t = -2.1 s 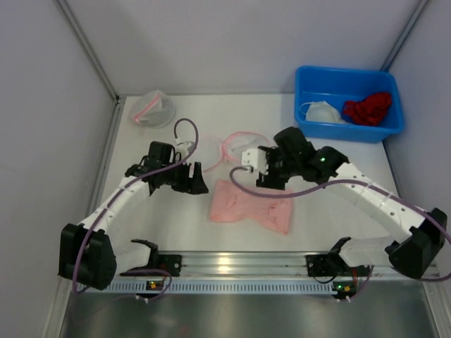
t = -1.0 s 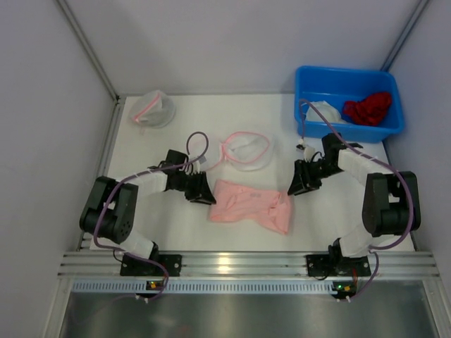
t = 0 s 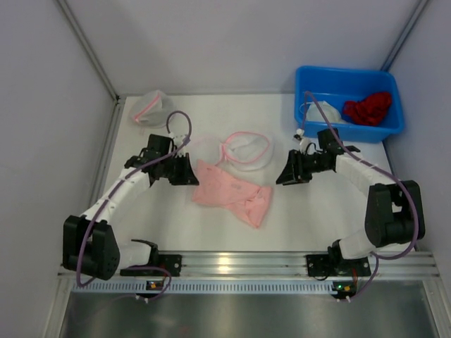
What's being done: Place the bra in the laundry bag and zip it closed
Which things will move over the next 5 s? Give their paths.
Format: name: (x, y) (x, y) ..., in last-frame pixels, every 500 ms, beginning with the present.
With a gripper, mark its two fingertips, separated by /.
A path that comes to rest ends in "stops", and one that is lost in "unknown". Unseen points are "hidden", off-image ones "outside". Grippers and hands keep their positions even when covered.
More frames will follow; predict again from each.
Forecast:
pink bra: (232, 193) (240, 195) (244, 198) (248, 201) (247, 204) (248, 203) (250, 202) (251, 200) (254, 197) (255, 195) (256, 194)
robot's left gripper: (198, 183)/(198, 183) (213, 188)/(213, 188) (236, 190)/(236, 190) (256, 195)/(259, 195) (231, 181)/(234, 181) (229, 200)/(239, 204) (242, 200)/(244, 201) (246, 193)/(246, 193) (246, 191)/(246, 191) (249, 188)/(249, 188) (251, 185)/(251, 185)
robot's right gripper: (276, 182)/(282, 183) (272, 196)/(278, 198) (268, 200)/(269, 200) (274, 195)/(281, 197) (268, 191)/(278, 195) (265, 195)/(273, 197) (265, 198)/(267, 199) (263, 198)/(270, 199) (267, 190)/(277, 194) (269, 189)/(279, 193) (275, 189)/(286, 195)

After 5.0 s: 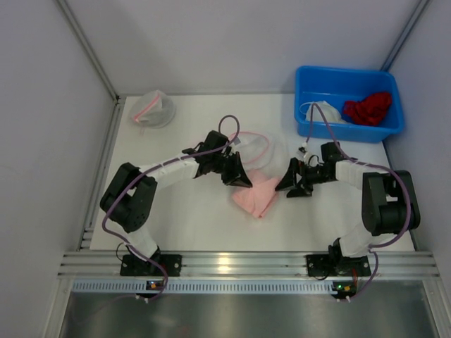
pink bra: (256, 194) (257, 195) (256, 197) (256, 198) (255, 197) (253, 189) (246, 182) (239, 179) (230, 171) (212, 158) (198, 165)
robot's left gripper: (252, 185)/(252, 185) (254, 188)/(254, 188) (255, 192)/(255, 192) (254, 195)/(254, 195) (251, 197)/(256, 195) (220, 171)/(233, 172) (234, 181)/(243, 185) (242, 181)/(242, 181) (232, 173)/(233, 173) (206, 155)/(207, 155) (191, 164)/(192, 164)
robot's right gripper: (276, 189)/(286, 195) (273, 188)/(283, 195) (260, 197)/(269, 201) (253, 193)/(261, 197) (259, 197)/(259, 197) (259, 185)/(259, 185) (245, 180)/(245, 180) (243, 183)/(243, 183) (257, 148)/(263, 146) (261, 132)/(271, 129) (254, 147)/(254, 147)

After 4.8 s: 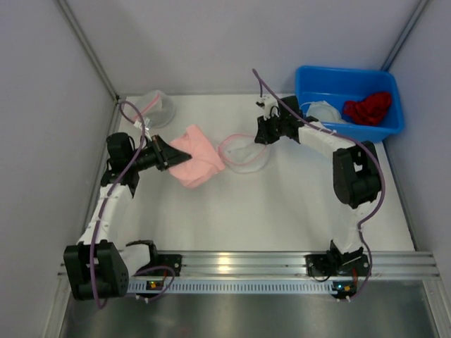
pink bra: (196, 157) (202, 183) (219, 187) (223, 179) (225, 175) (225, 174) (221, 175) (218, 176) stops
white mesh laundry bag with pink zipper: (231, 154) (228, 171) (221, 184) (216, 181) (215, 176) stops
robot's left gripper: (190, 156)/(191, 156) (199, 181)/(199, 181) (217, 186)/(217, 185) (227, 181)/(227, 181) (218, 167)/(218, 166) (226, 165)/(227, 164) (215, 179)/(216, 178) (208, 168)/(219, 166) (184, 159)/(191, 157) (194, 185)/(199, 182) (203, 179)/(203, 179)
robot's right gripper: (255, 141)/(256, 141) (248, 161)/(248, 161) (247, 168)/(247, 168) (239, 163)/(239, 163) (236, 175)/(236, 175) (227, 176)/(227, 176) (244, 169)/(245, 168) (246, 167)/(247, 166) (245, 157)/(246, 155) (214, 165)/(215, 164) (208, 176)/(209, 175)

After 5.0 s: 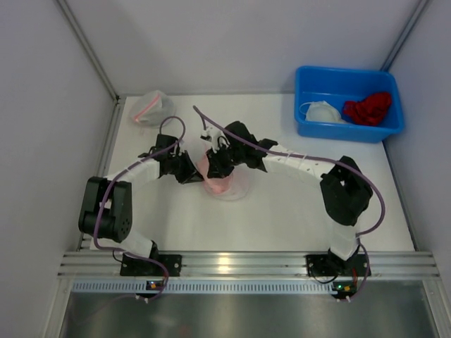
pink bra: (217, 176) (220, 176) (223, 179) (221, 185) (216, 182) (216, 182) (216, 182) (216, 182) (216, 181) (215, 184) (213, 186)
white mesh laundry bag with pink zipper: (218, 175) (218, 173) (216, 174) (214, 178) (209, 178) (209, 178) (210, 178) (207, 173) (213, 175) (216, 182) (213, 185)
robot's left gripper: (203, 179)/(203, 179) (203, 170)/(203, 170) (203, 163)/(203, 163) (202, 168)/(202, 168) (177, 166)/(191, 160) (158, 171)/(167, 164) (166, 168)/(173, 164) (171, 158)/(171, 158) (193, 137)/(193, 137) (212, 184)/(214, 188) (210, 194)/(214, 204)
robot's right gripper: (207, 177)/(208, 175) (209, 182)/(211, 181) (213, 188)/(218, 184) (208, 169)/(215, 160) (239, 172)/(253, 157) (255, 162)/(270, 149) (271, 153)/(287, 145) (272, 154)/(288, 147) (272, 156)/(287, 149) (275, 159)/(289, 151) (281, 164)/(296, 154)

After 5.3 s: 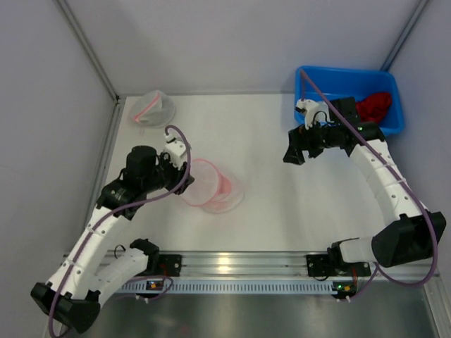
pink bra: (211, 187) (211, 187) (212, 187) (215, 188) (216, 188) (223, 189) (228, 189) (230, 190) stops
white mesh laundry bag with pink zipper: (211, 186) (211, 186) (213, 186) (215, 186) (215, 186) (222, 187) (228, 188) (230, 189) (233, 189) (236, 184) (233, 184)
robot's left gripper: (185, 172)/(194, 179) (160, 177)/(166, 177) (199, 165)/(204, 166) (245, 148)/(252, 152) (184, 155)/(193, 157) (215, 164)/(222, 167) (214, 156)/(222, 159) (214, 172)/(222, 174) (223, 165)/(230, 168) (211, 149)/(217, 157) (231, 178)/(231, 190)
robot's right gripper: (284, 159)/(299, 149) (284, 168)/(296, 161) (292, 171)/(304, 164) (297, 173)/(310, 167) (281, 163)/(292, 158) (279, 163)/(291, 158) (275, 172)/(286, 172) (266, 170)/(276, 174) (255, 179)/(263, 184) (253, 178)/(253, 178) (242, 178)/(242, 178)

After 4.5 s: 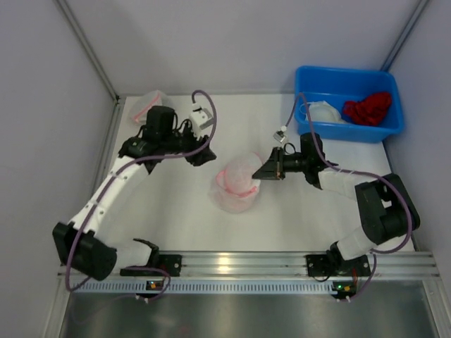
pink bra: (235, 186) (232, 188) (229, 190) (228, 191) (228, 192) stops
white mesh laundry bag with pink zipper: (236, 183) (233, 184) (230, 185) (229, 186) (228, 187) (226, 190) (225, 193) (227, 189) (228, 187) (226, 190) (227, 191)
robot's left gripper: (210, 148)/(216, 157) (233, 182)/(233, 194) (249, 198)/(245, 209) (236, 204)/(234, 209) (242, 199)/(238, 207) (248, 200)/(244, 207) (253, 200)/(249, 207) (244, 208)/(242, 210) (239, 206)/(237, 210) (250, 199)/(246, 205) (252, 197)/(247, 204)
robot's right gripper: (252, 176)/(252, 177) (242, 178)/(242, 178) (240, 183)/(240, 183) stops

